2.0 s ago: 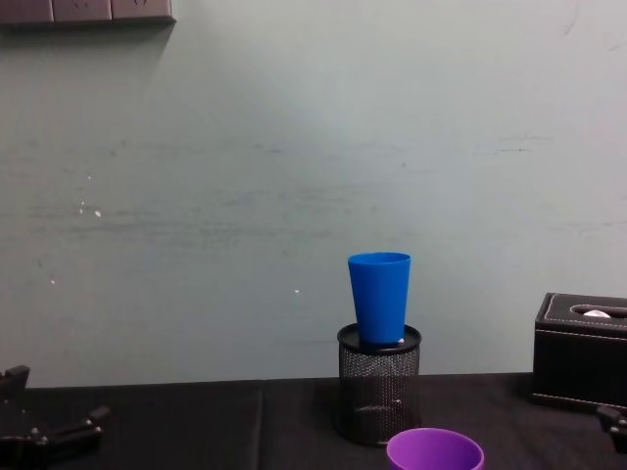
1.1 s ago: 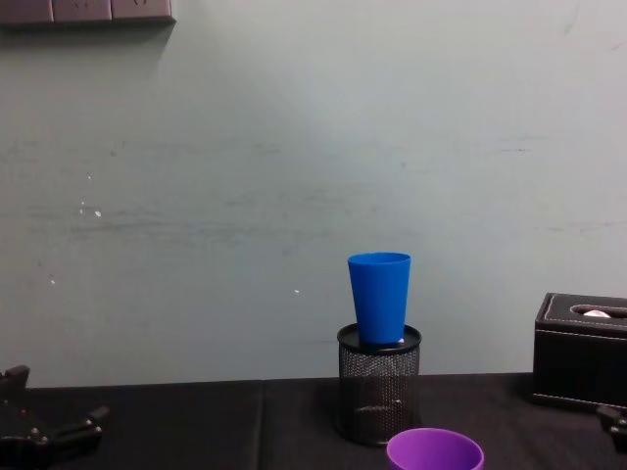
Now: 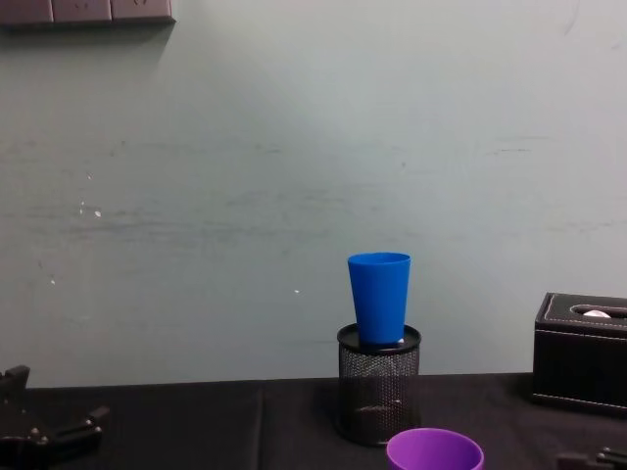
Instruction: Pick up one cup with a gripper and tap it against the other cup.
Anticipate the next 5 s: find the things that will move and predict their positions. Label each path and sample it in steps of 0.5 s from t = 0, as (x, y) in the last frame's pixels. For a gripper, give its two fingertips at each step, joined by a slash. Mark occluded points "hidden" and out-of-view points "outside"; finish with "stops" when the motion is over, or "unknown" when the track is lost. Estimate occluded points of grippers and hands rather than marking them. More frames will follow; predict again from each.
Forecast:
purple plastic cup: (435, 460) (435, 460) (433, 460) (430, 459) (430, 459) (429, 459) (426, 460) (425, 460) (425, 460) (424, 459) (424, 431)
robot's right gripper: outside outside/(508, 464) outside/(460, 454) outside/(446, 453) outside/(447, 452) outside/(447, 452) outside/(441, 458) outside/(440, 458) outside/(440, 459) outside/(440, 459) (412, 460)/(437, 423)

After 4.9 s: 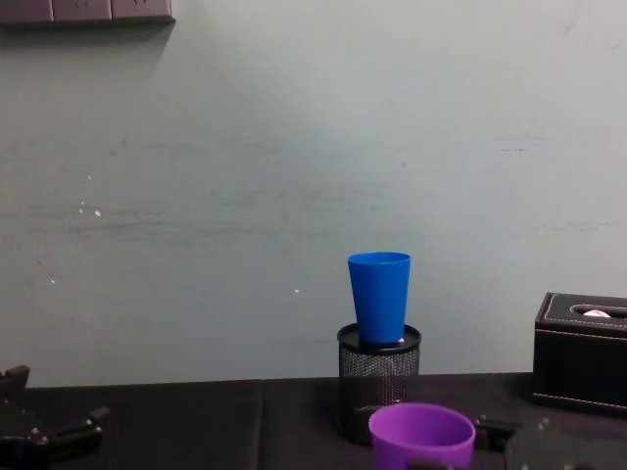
purple plastic cup: (422, 448) (432, 363) (437, 325) (439, 320) (440, 317) (439, 317) (439, 317) (439, 317) (439, 317) (439, 317) (415, 312)
robot's right gripper: outside/(437, 437) (423, 354)/(448, 327) (430, 297)/(455, 281) (430, 298)/(456, 282) (430, 298)/(455, 281) (430, 298)/(455, 281) (430, 298)/(455, 281) (430, 298)/(455, 281) (430, 298)/(455, 281) (430, 298)/(455, 281) (405, 295)/(434, 278)

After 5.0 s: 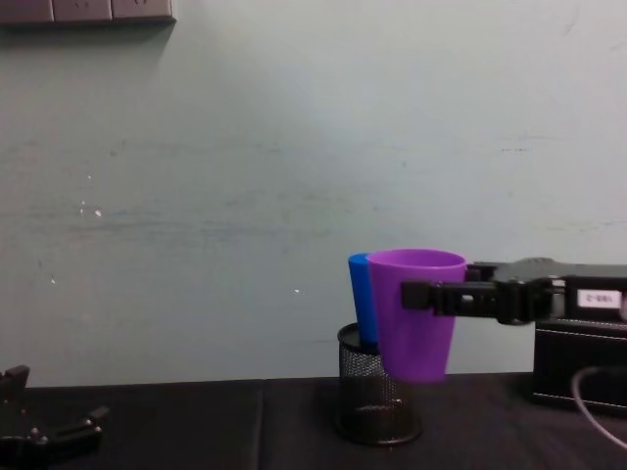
purple plastic cup: (415, 312) (400, 298) (384, 284) (381, 274) stops
robot's right gripper: (405, 295)/(434, 278) (379, 268)/(412, 257) (370, 265)/(403, 256) (368, 257)/(401, 248) (360, 256)/(393, 248) (361, 255)/(394, 248) (361, 257)/(394, 249) (361, 256)/(394, 249) stops

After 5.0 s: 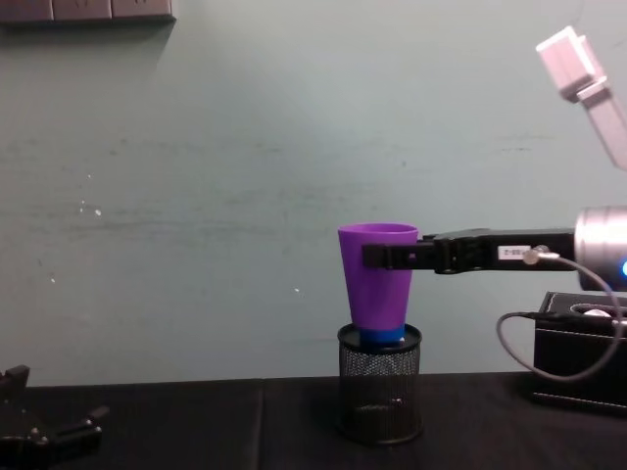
purple plastic cup: (378, 274) (399, 294) (415, 321) (422, 336) (422, 335) (421, 334) (421, 334) (421, 334) (423, 357) (426, 385) (429, 420)
robot's right gripper: (366, 256)/(396, 247) (393, 260)/(420, 250) (408, 303)/(433, 285) (414, 317)/(438, 298) (414, 316)/(438, 297) (413, 315)/(438, 296) (413, 315)/(437, 296) (413, 315)/(437, 296) (413, 315)/(437, 296) (417, 366)/(440, 340) (427, 448)/(449, 410)

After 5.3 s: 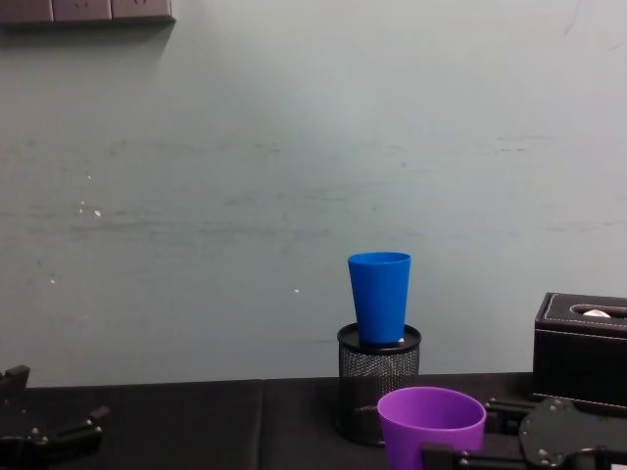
purple plastic cup: (431, 441) (433, 449) (436, 454) (435, 454) (435, 454) (435, 454) (437, 455) stops
robot's right gripper: (424, 458)/(447, 418) outside/(447, 434) outside/(450, 446) outside/(449, 446) outside/(449, 447) outside/(449, 447) outside/(450, 447) outside/(456, 441) outside/(456, 441) (431, 431)/(463, 388) (503, 336)/(565, 312)

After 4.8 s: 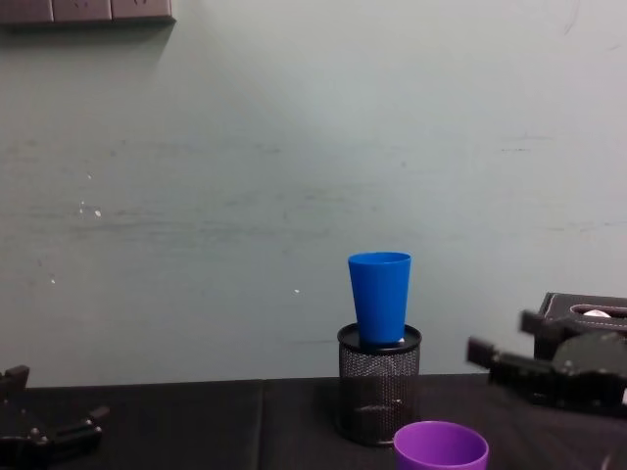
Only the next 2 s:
robot's right gripper: (464, 354)/(513, 324) (533, 353)/(602, 329) (530, 361)/(599, 337) stops

